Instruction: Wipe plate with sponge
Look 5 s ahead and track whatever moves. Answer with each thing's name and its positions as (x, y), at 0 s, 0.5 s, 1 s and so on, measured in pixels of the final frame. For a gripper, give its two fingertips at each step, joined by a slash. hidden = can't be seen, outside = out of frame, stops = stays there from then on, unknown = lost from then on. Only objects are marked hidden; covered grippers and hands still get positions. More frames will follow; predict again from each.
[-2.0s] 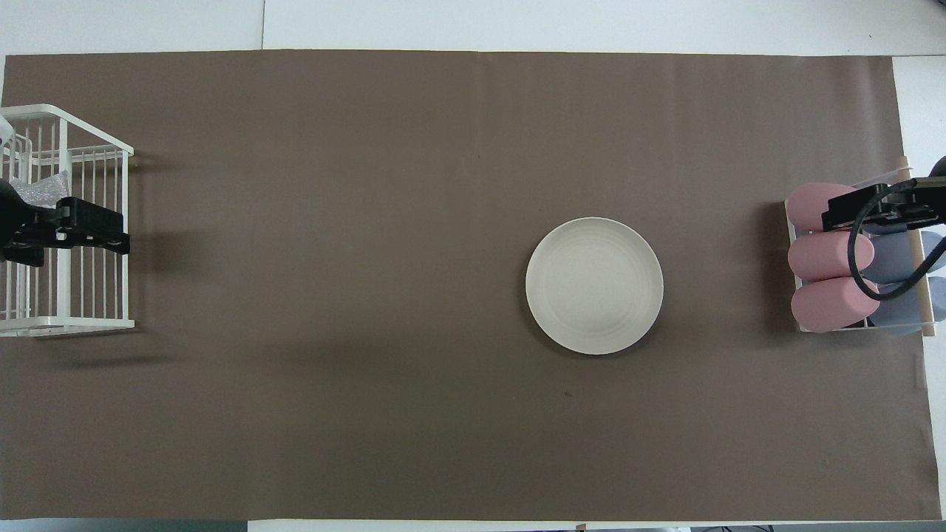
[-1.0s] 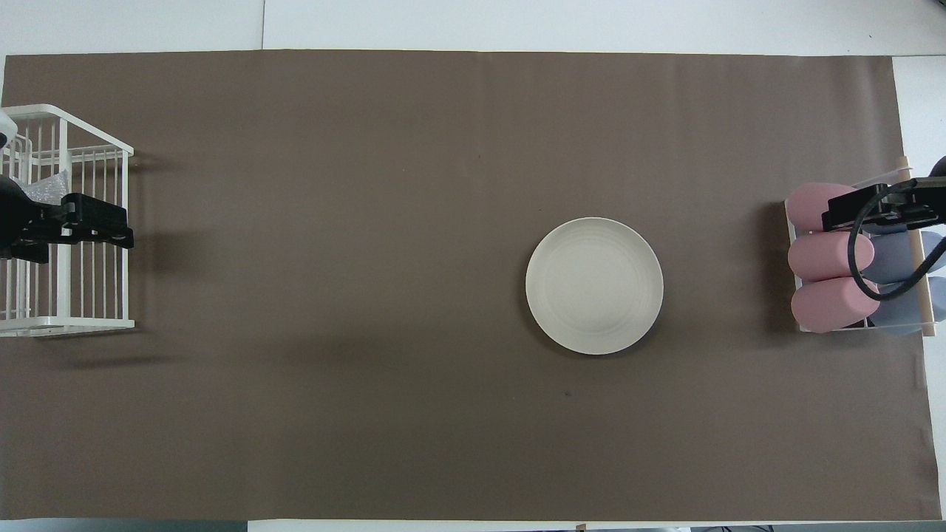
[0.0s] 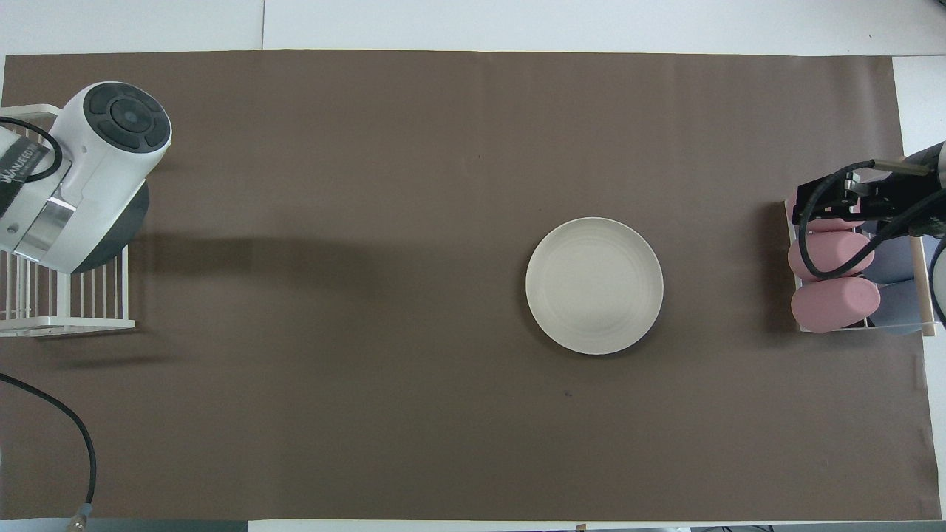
silver mesh sponge: hidden hidden hidden hidden hidden (105, 222) (219, 218) (331, 239) (395, 275) (412, 288) (414, 289)
robot's left gripper: (91, 201)/(10, 193) (90, 204)/(19, 196) (71, 211)/(19, 205) (48, 206)/(44, 205) (34, 193)/(29, 193) (111, 208)/(106, 209) (208, 206)/(205, 207) (318, 225)/(316, 227) (384, 280)/(384, 280) (405, 286)/(404, 287) (405, 286)/(404, 286)
robot's right gripper: (878, 228)/(798, 214) (826, 242)/(751, 211) (800, 258)/(738, 204) (792, 255)/(741, 192) (788, 243)/(740, 180) (770, 256)/(725, 192) (710, 256)/(668, 190) (629, 297)/(581, 233) (547, 289)/(511, 223) (490, 302)/(455, 235) (459, 300)/(431, 231)

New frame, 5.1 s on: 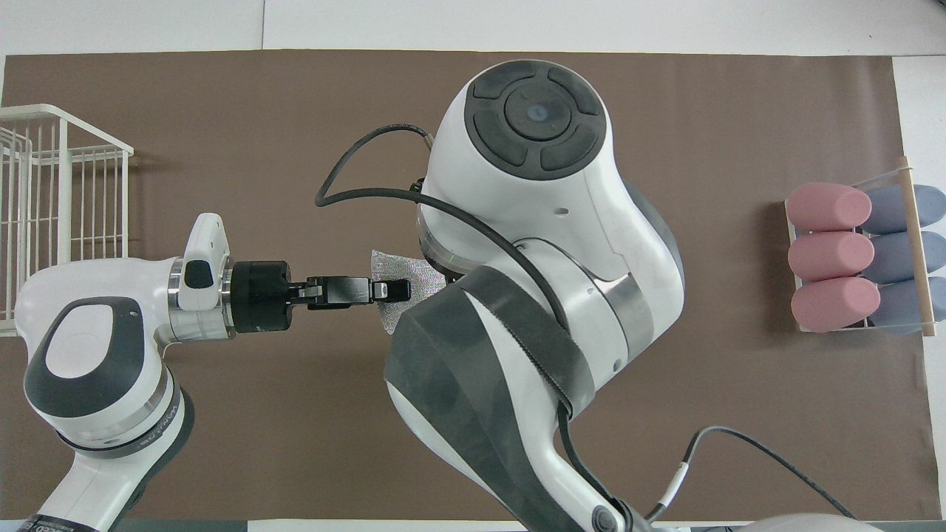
silver mesh sponge: (414, 290) (413, 288) (413, 291) (428, 286) (474, 273) (541, 274) (561, 289) (568, 289) (590, 290) (613, 289) (598, 292)
robot's left gripper: (405, 286)/(404, 286) (405, 285)/(404, 285) (407, 290)/(406, 290) (410, 291)/(409, 291) (413, 292)/(408, 295) (371, 285)/(358, 298) (311, 279)/(272, 290) (233, 286)/(168, 289) (168, 278)/(88, 278) (175, 275)/(95, 274) (178, 272)/(98, 271)
robot's right gripper: (459, 300)/(431, 230) (449, 321)/(423, 254) (440, 298)/(432, 278) (439, 289)/(436, 282) (523, 247)/(520, 241) (566, 264)/(564, 259) (564, 281)/(562, 276) (577, 283)/(575, 278) (603, 287)/(600, 282) (632, 279)/(629, 274) (603, 288)/(600, 283)

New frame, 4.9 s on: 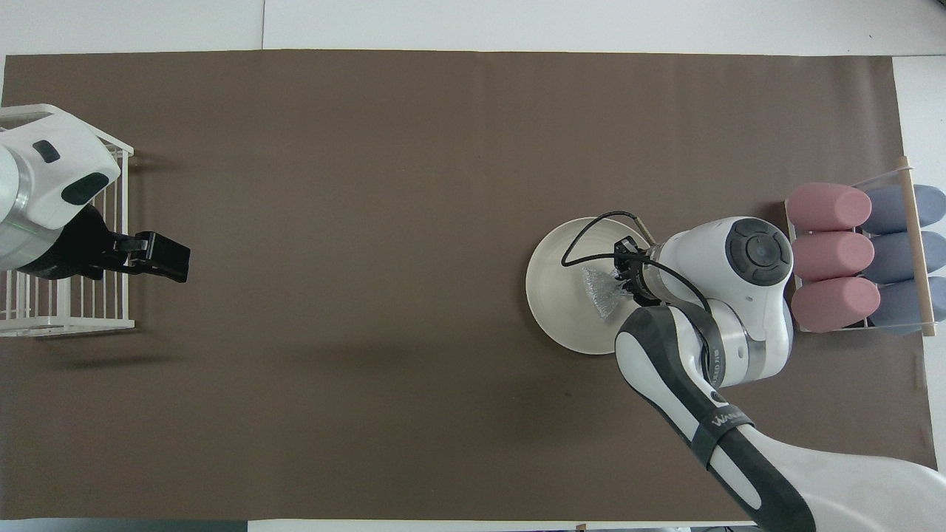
silver mesh sponge: (608, 290) (568, 301) (592, 293) (600, 290) (562, 304) (534, 294) (467, 304) (443, 308) stops
robot's left gripper: (178, 272)/(98, 271) (162, 269)/(83, 271) (144, 267)/(64, 271) (143, 267)/(62, 272) (143, 267)/(62, 272) (143, 267)/(62, 272) (144, 274)/(62, 277) (196, 269)/(128, 277) (302, 277)/(266, 296) (375, 287)/(359, 300) (428, 304)/(409, 315)
robot's right gripper: (620, 283)/(617, 278) (572, 299)/(571, 294) (600, 286)/(597, 281) (618, 281)/(615, 276) (571, 300)/(568, 295) (550, 291)/(548, 285) (493, 298)/(492, 291) (466, 310)/(464, 303) stops

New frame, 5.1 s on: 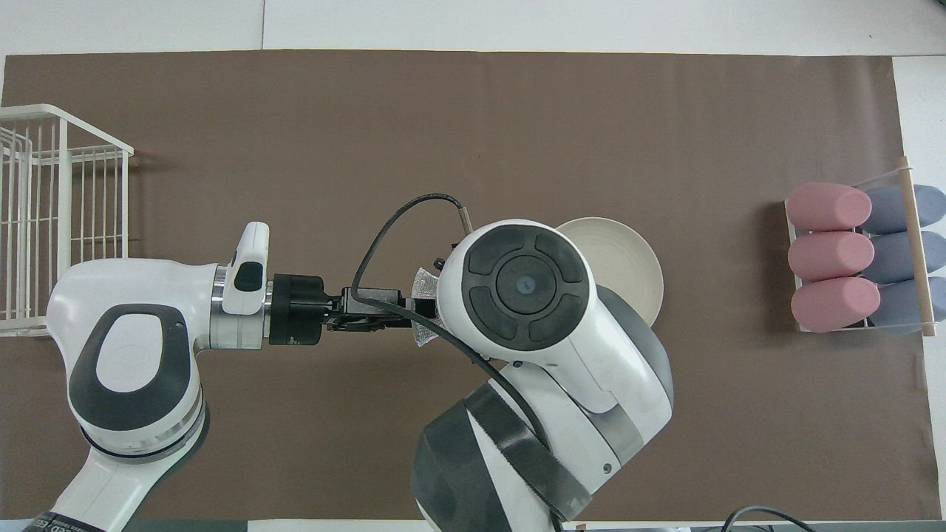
silver mesh sponge: (443, 306) (447, 303) (448, 303) (449, 299) (391, 284) (299, 275) (205, 263) hidden hidden hidden hidden
robot's left gripper: (431, 306)/(414, 315) (438, 314)/(434, 316) (436, 314)/(435, 315) (432, 310)/(430, 311) (377, 292)/(375, 293) (286, 286)/(283, 286) (193, 273)/(189, 272) (111, 265)/(106, 264) (59, 226)/(54, 225) (17, 202)/(12, 200) (31, 208)/(26, 207)
robot's right gripper: (469, 306)/(468, 299) (470, 305)/(469, 298) (471, 308)/(468, 295) (510, 311)/(484, 249) (646, 240)/(588, 199) (788, 201)/(716, 196) (877, 245)/(802, 243) (858, 255)/(783, 257) (883, 259)/(807, 259) (897, 252)/(819, 251) (910, 239)/(832, 237)

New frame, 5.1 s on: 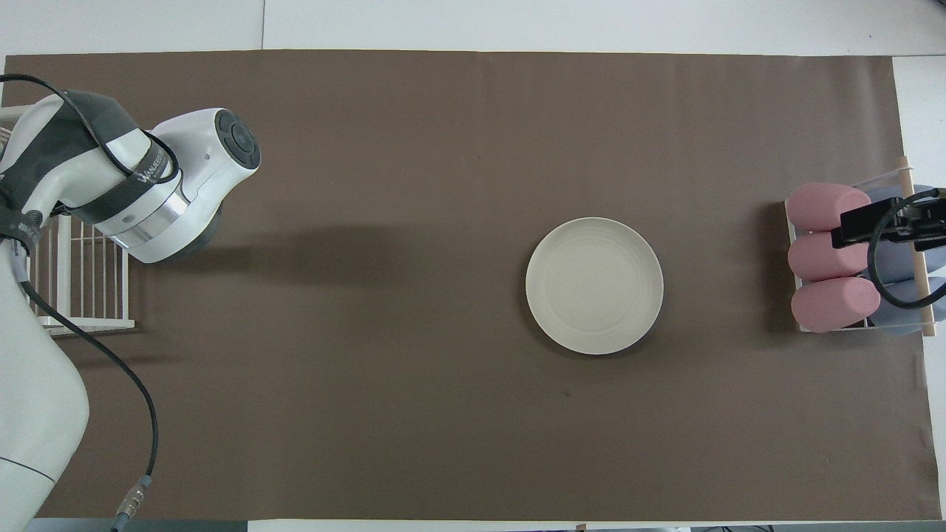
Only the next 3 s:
silver mesh sponge: hidden hidden (49, 211) hidden (41, 207) (37, 197) (37, 197)
robot's left gripper: (33, 210)/(28, 209) (47, 215)/(25, 211) (76, 218)/(19, 207) (111, 208)/(27, 210) (121, 200)/(39, 221) (109, 251)/(23, 261) (129, 246)/(48, 253)

